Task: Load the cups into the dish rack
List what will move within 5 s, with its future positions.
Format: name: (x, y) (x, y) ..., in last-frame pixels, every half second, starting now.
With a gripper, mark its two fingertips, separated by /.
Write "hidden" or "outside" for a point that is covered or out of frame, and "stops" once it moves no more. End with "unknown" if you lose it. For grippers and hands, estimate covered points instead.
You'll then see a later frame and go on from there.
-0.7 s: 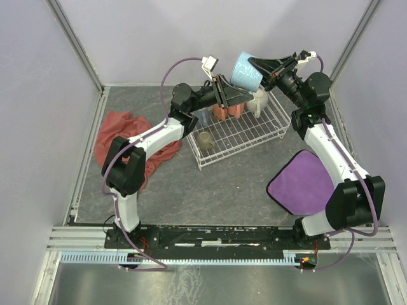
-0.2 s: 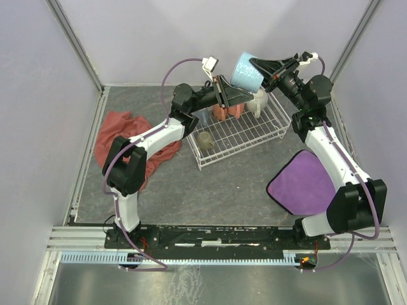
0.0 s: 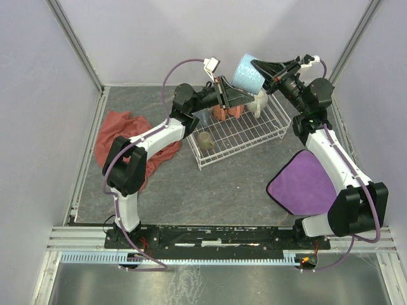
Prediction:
light blue mug: (249, 75) (249, 84) (250, 94) (243, 99) (240, 112) (243, 123) stops
robot's left gripper: (254, 97)/(254, 97) (250, 101)/(251, 100) (247, 113)/(249, 113) (243, 118)/(246, 118) (234, 128)/(237, 129) (234, 136)/(238, 137) (234, 135)/(237, 137) (233, 136)/(236, 138) (232, 135)/(238, 137) (227, 133)/(240, 138) (193, 109)/(215, 113)
robot's right gripper: (251, 63)/(250, 65) (253, 67)/(251, 71) (256, 82)/(254, 91) (266, 99)/(268, 108) (270, 107)/(275, 115) (271, 110)/(278, 117) (271, 110)/(278, 118) (270, 111)/(277, 119) (270, 113)/(277, 121) (269, 113)/(277, 121) (277, 104)/(294, 115)

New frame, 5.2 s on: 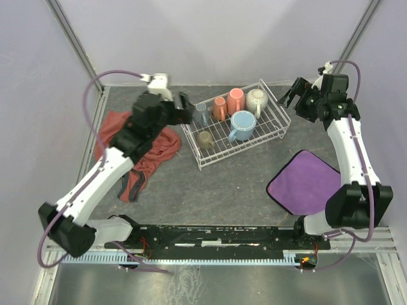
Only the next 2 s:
robot's left gripper: (170, 105)/(193, 106) (130, 136)/(152, 134) (128, 159)/(149, 157) (128, 146)/(148, 144) (128, 147)/(148, 145)
robot's right gripper: (278, 102)/(296, 112) (287, 107)/(305, 118) (282, 126)/(301, 131) (282, 152)/(301, 155) (281, 148)/(302, 150)

